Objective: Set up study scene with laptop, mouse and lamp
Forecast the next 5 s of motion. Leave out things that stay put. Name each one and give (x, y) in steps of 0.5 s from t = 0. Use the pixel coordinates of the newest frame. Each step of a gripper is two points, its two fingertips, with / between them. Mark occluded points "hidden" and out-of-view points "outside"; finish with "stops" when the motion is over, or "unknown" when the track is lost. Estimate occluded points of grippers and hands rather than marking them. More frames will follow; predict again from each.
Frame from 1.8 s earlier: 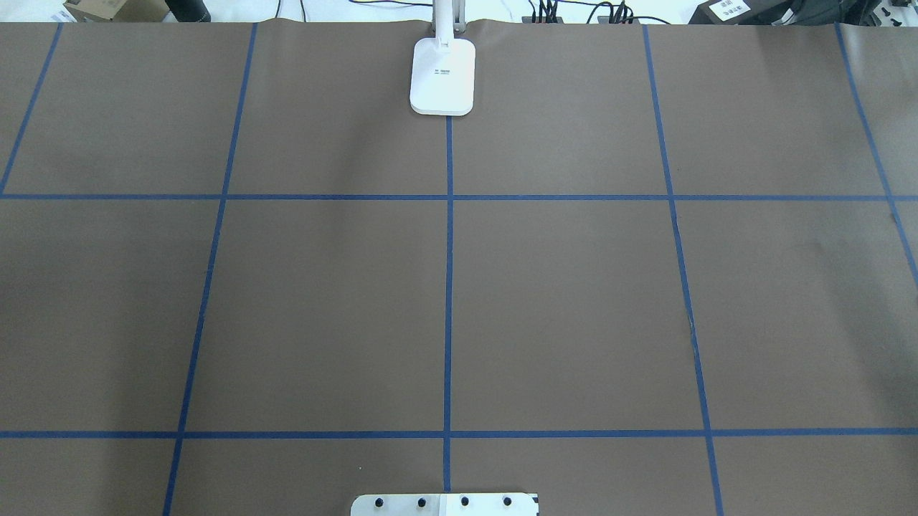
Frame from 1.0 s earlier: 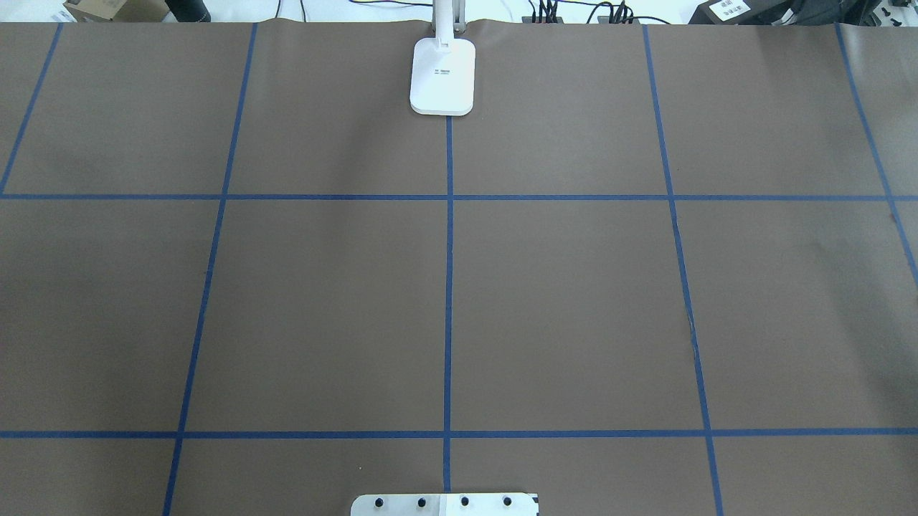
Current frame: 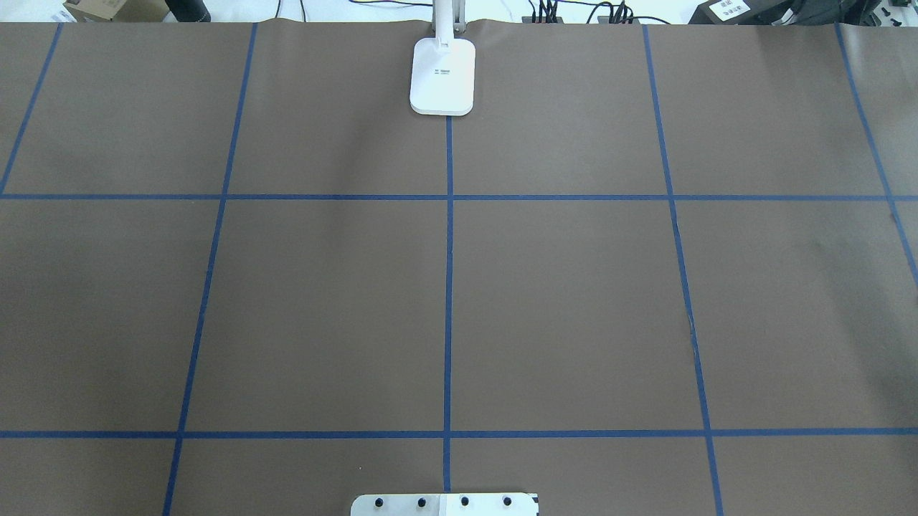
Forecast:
grey open laptop: hidden hidden hidden hidden (11, 287) (83, 290) (178, 296) (241, 307) (269, 324) (281, 309) (295, 293)
robot's left gripper: outside outside outside outside outside outside (120, 172)/(122, 169) (202, 222)/(203, 219) (236, 228)/(238, 226) (254, 216)/(255, 214) (267, 204)/(269, 201)

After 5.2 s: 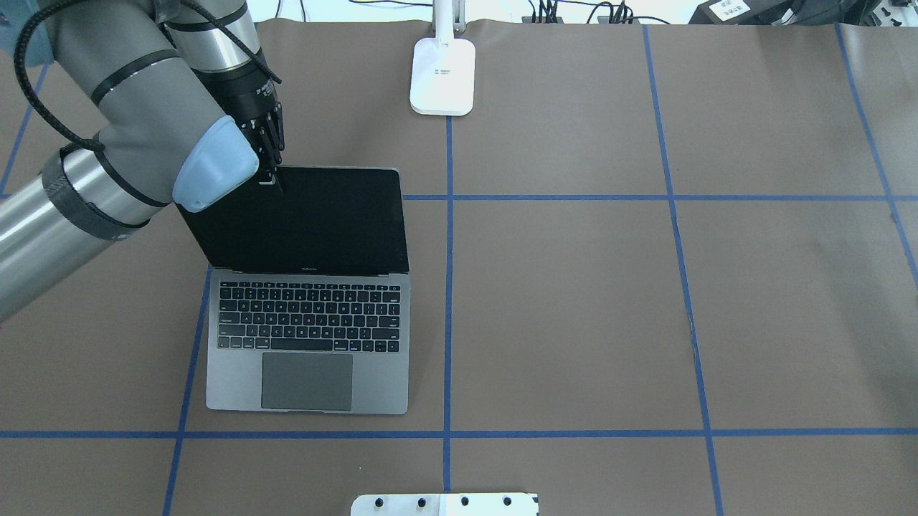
grey open laptop: (303, 285) (309, 277) (315, 269) (318, 265) (318, 262) (319, 257) (319, 251) stops
robot's left gripper: (278, 193)/(279, 191) (287, 183)/(288, 181) (292, 179)/(292, 177) (295, 176)/(295, 174) (295, 173)/(295, 170) (297, 169)/(297, 167) (299, 165)/(300, 162) (292, 175)/(303, 136) (267, 139)/(281, 88) (202, 135)/(238, 79) (163, 139)/(220, 99)

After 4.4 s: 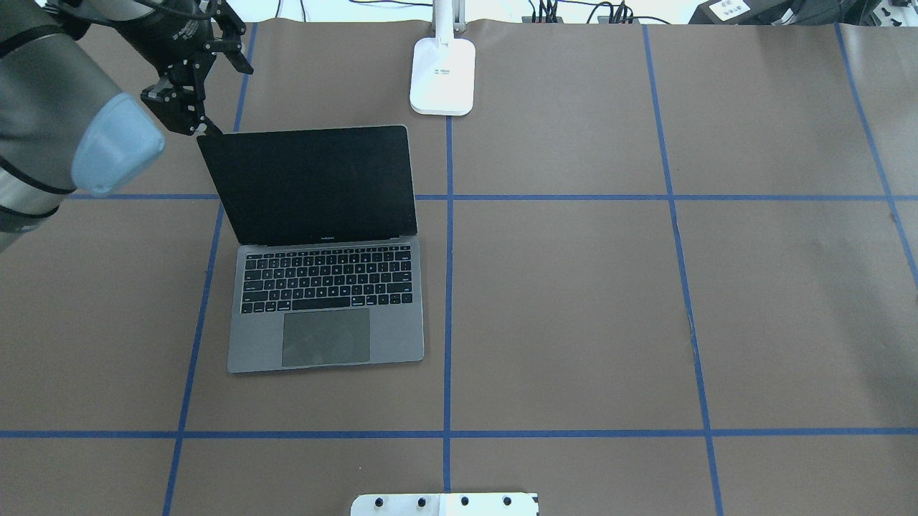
robot's left gripper: (218, 132)/(247, 75) (170, 137)/(224, 92) (135, 149)/(200, 128) (110, 152)/(178, 146) (110, 150)/(178, 146) (113, 146)/(181, 142) stops

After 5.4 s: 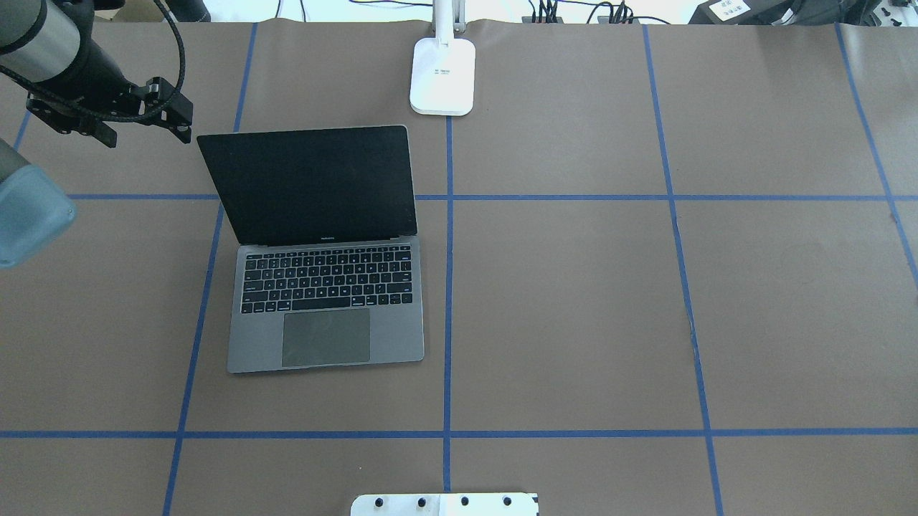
black mouse pad: hidden hidden hidden hidden (874, 361) (771, 359) (689, 358) (636, 349) (594, 337) (564, 322) (550, 312)
robot's left gripper: (117, 140)/(186, 137) (117, 140)/(187, 137) (117, 142)/(186, 139) (107, 150)/(176, 148) (96, 159)/(165, 157) (84, 169)/(154, 166) (74, 182)/(141, 179) stops
robot's right gripper: outside outside outside outside (899, 318)/(899, 318) (771, 313)/(771, 313) (677, 320)/(678, 320) (613, 313)/(614, 313) (564, 297)/(565, 297) (531, 283)/(532, 283) (518, 273)/(519, 273)

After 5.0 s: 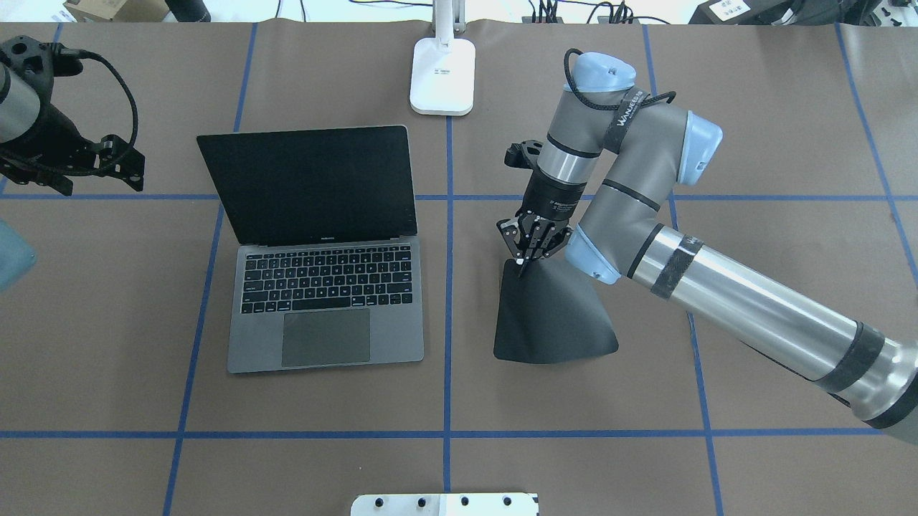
black mouse pad: (551, 312) (538, 306) (531, 308) (520, 306) (516, 304) (517, 306) (518, 308) (520, 311) (522, 314) stops
robot's right gripper: (519, 274)/(520, 274) (504, 268)/(505, 268) (491, 272)/(492, 272) (483, 270)/(484, 270) (478, 269)/(478, 269) (479, 270)/(480, 270) (482, 272)/(483, 272) (487, 274)/(488, 274) (475, 272)/(501, 274) (463, 264)/(511, 267) (460, 247)/(508, 246)

